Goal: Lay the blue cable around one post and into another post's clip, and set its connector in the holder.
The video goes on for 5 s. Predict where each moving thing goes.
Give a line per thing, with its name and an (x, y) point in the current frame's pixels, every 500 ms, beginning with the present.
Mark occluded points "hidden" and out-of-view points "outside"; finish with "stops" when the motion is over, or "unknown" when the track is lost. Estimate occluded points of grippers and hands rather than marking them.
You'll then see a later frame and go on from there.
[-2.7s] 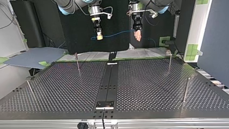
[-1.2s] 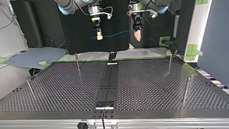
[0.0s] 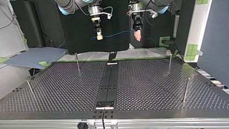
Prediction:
blue cable: (125, 32) (125, 32) (125, 32) (125, 32) (125, 32) (125, 32) (125, 32) (125, 32) (125, 32) (126, 31) (129, 28)
robot's left gripper: (138, 35) (138, 35) (138, 35) (138, 35) (138, 35) (138, 35) (138, 35) (138, 35) (137, 36) (138, 35) (146, 30)
robot's right gripper: (100, 37) (100, 37) (100, 37) (100, 37) (100, 37) (100, 37) (100, 37) (100, 37) (100, 38) (101, 37) (106, 33)

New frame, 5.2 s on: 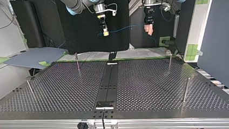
blue cable: (130, 26) (130, 31) (126, 39) (129, 47) (138, 55) (149, 61) (161, 67) (171, 75) (179, 84) (184, 84) (179, 85)
robot's left gripper: (149, 28) (145, 32) (141, 35) (142, 42) (156, 54) (175, 65) (196, 75) (201, 86) (210, 94) (215, 92) (220, 88)
robot's right gripper: (106, 33) (106, 39) (103, 50) (103, 58) (112, 61) (114, 65) (120, 69) (129, 72) (128, 82) (128, 83) (110, 81)

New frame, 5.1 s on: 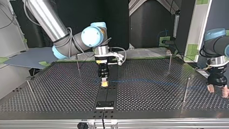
blue cable: (177, 85) (167, 88) (159, 86) (152, 84) (148, 79) (144, 76) (139, 75) (136, 72) (140, 68) (142, 65) (141, 66)
robot's left gripper: (218, 89) (208, 91) (208, 90) (206, 90) (206, 90) (205, 90) stops
robot's right gripper: (105, 82) (87, 82) (73, 79) (64, 70) (62, 58) (68, 48) (67, 38) (61, 35) (61, 46) (63, 57) (61, 58)

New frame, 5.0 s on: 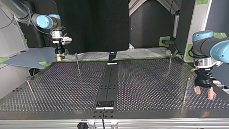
robot's left gripper: (204, 91) (203, 91) (202, 91) (202, 91) (202, 91) (196, 88) (194, 82) (195, 84) (195, 82) (191, 78) (195, 72)
robot's right gripper: (61, 58) (60, 49) (57, 43) (58, 45) (60, 46) stops

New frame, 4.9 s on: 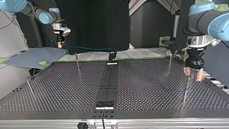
robot's left gripper: (194, 72) (196, 75) (196, 80) (200, 84) (204, 86) (195, 82) (195, 82) (196, 79) (196, 79) (197, 77) (198, 77)

